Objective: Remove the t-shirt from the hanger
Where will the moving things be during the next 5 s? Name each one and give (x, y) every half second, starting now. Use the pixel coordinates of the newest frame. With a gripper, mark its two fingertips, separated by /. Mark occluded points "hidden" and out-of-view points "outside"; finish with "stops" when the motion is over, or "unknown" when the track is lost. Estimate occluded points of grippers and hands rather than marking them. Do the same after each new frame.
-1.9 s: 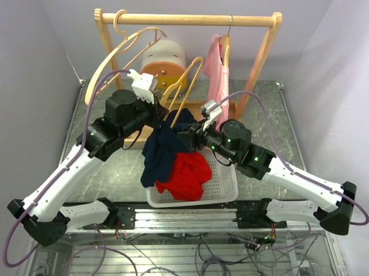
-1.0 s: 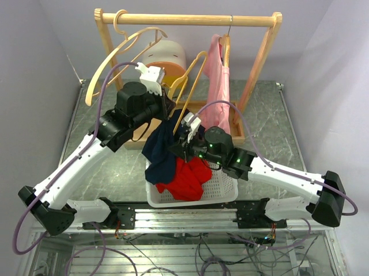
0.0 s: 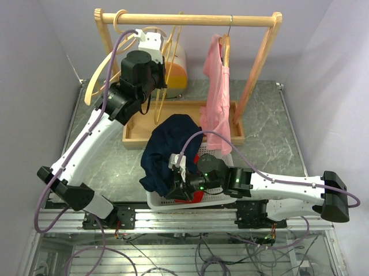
navy t-shirt: (170, 154) (170, 154) (170, 155) (170, 155) (170, 154) (180, 147) (199, 137) (230, 131) (219, 153) (199, 168) (192, 173)
yellow hanger: (166, 64) (164, 45) (163, 42) (160, 48) (156, 60) (153, 67) (153, 66) (155, 65) stops
cream plastic hanger: (122, 59) (122, 59) (122, 59) (122, 59) (122, 59) (123, 60) (125, 62) stops
robot's left gripper: (164, 70)/(165, 70) (164, 52)/(164, 52) (163, 49)/(164, 49) (160, 50)/(160, 51) (144, 62)/(158, 64) (138, 69)/(157, 72) (131, 69)/(148, 73) (131, 68)/(149, 72) (130, 67)/(152, 73) (131, 72)/(151, 81) (138, 74)/(157, 83)
robot's right gripper: (165, 197)/(166, 197) (165, 199)/(165, 198) (164, 202)/(164, 201) (163, 203)/(163, 202) (164, 197)/(164, 196) (165, 154)/(166, 154) (197, 106)/(198, 105) (253, 90)/(253, 89) (247, 102)/(247, 101) (174, 134)/(175, 134) (182, 134)/(182, 133)

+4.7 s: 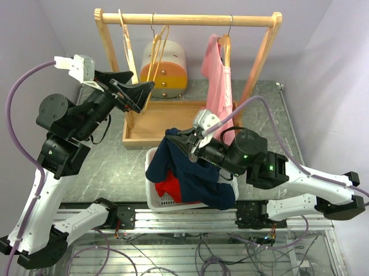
cream plastic hanger: (130, 62) (127, 62) (126, 62) (125, 62) (124, 62) (124, 61) stops
robot's left gripper: (133, 72)/(153, 81) (138, 75)/(157, 84) (146, 79)/(164, 88) (146, 76)/(165, 85) (145, 63)/(165, 72) (161, 54)/(179, 64) (165, 56)/(182, 67) (191, 55)/(210, 67) (207, 49)/(226, 59) (208, 42)/(227, 52) (213, 42)/(233, 49)
robot's right gripper: (168, 134)/(168, 133) (190, 148)/(191, 147) (190, 178)/(190, 178) (185, 186)/(185, 186) (181, 175)/(191, 168) (179, 155)/(187, 146) (191, 142)/(193, 140) (253, 91)/(254, 91) (258, 83)/(259, 83) (242, 78)/(242, 78) (228, 78)/(229, 78)

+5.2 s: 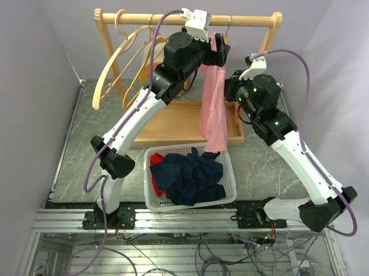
pink t-shirt: (214, 97) (212, 97) (211, 95) (205, 93) (195, 93) (189, 94) (183, 98) (176, 112) (176, 128) (175, 133) (177, 135)
wooden hanger with metal hook: (220, 66) (217, 64) (215, 63) (205, 60) (191, 57) (185, 60) (179, 66) (174, 84) (178, 104) (180, 109) (183, 115)
robot's left gripper: (210, 42)/(231, 48) (217, 44)/(232, 49) (226, 49)/(228, 49) (209, 47)/(211, 47) (192, 44)/(194, 44) (187, 42)/(189, 43) (178, 50)/(181, 51) (170, 73)/(172, 74) (178, 99)/(180, 100) (181, 103)/(182, 104) (180, 109)/(181, 110)
robot's right gripper: (222, 81)/(223, 81) (217, 85)/(218, 85) (221, 91)/(222, 91) (223, 96)/(223, 96) (223, 100)/(223, 100) (221, 105)/(221, 105) (221, 107)/(222, 107) (222, 112)/(225, 112) (200, 113)/(214, 110) (198, 106)/(212, 104) (220, 97)/(220, 97)

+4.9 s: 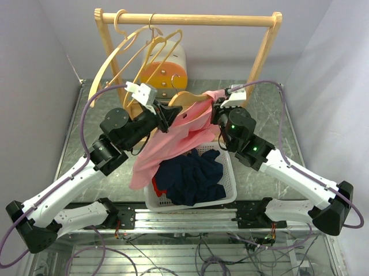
pink t-shirt: (175, 136) (182, 134) (184, 136) (184, 140) (184, 145) (183, 152) (181, 156) (181, 156) (181, 156) (183, 148) (212, 125)
wooden hanger with metal hook: (182, 113) (185, 120) (186, 123) (188, 123) (192, 112) (197, 85) (194, 64) (187, 56) (179, 56) (176, 63) (172, 63)
robot's left gripper: (180, 106)/(182, 107) (181, 117)/(182, 118) (178, 121)/(179, 123) (180, 123)/(181, 124) (182, 113)/(183, 115) (196, 81)/(198, 82) (197, 50)/(199, 51) (186, 45)/(188, 45) (181, 47)/(187, 48) (162, 51)/(183, 56) (159, 64)/(176, 74)
robot's right gripper: (213, 101)/(214, 101) (244, 84)/(245, 84) (245, 92)/(245, 92) (243, 102)/(244, 102) (237, 110)/(238, 110) (204, 129)/(204, 128) (197, 141)/(198, 141) (196, 144)/(196, 144) (195, 145)/(195, 144) (206, 115)/(207, 115) (229, 61)/(230, 60)

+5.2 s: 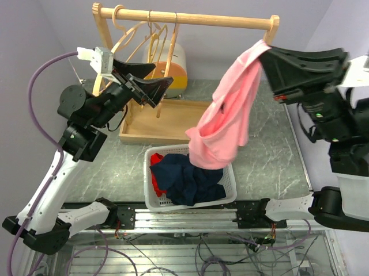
pink t-shirt: (227, 115) (245, 154) (204, 133) (201, 162) (196, 172) (195, 174) (196, 174) (197, 173) (205, 165) stops
robot's left gripper: (155, 65)/(172, 78) (156, 72)/(172, 85) (155, 79)/(170, 93) (152, 83)/(168, 96) (148, 96)/(163, 109) (140, 112)/(156, 123) (143, 137)/(158, 142) (137, 147)/(154, 147) (132, 146)/(150, 143) stops
robot's right gripper: (258, 45)/(258, 44) (254, 67)/(254, 66) (216, 69)/(216, 69) (202, 120)/(202, 120) (189, 160)/(189, 160) (184, 173)/(185, 173) (183, 178)/(184, 178) (192, 166)/(204, 161) (241, 139)/(256, 143) (236, 136)/(244, 136) (204, 150)/(219, 146)

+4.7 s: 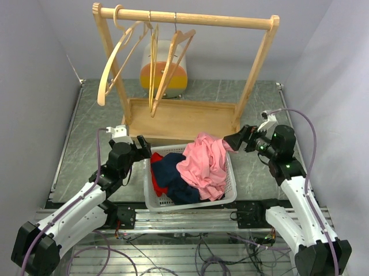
pink t-shirt: (204, 167) (203, 167) (203, 167) (196, 169) (193, 175) stops
robot's left gripper: (131, 146)/(149, 143) (129, 147)/(147, 144) (128, 148)/(146, 145) (126, 149)/(144, 145) (123, 152)/(141, 147) (123, 152)/(142, 148) (123, 153)/(141, 148) (120, 151)/(138, 145) (119, 152)/(137, 146) (117, 149)/(135, 142) (116, 148)/(134, 141)
robot's right gripper: (225, 137)/(239, 136) (200, 152)/(216, 148) (204, 143)/(204, 142) (183, 157)/(183, 156) (183, 184)/(184, 183) (179, 185)/(183, 182) (185, 174)/(200, 166) (215, 151)/(236, 149) (258, 134)/(276, 144) (265, 134)/(280, 147) (267, 135)/(282, 148)

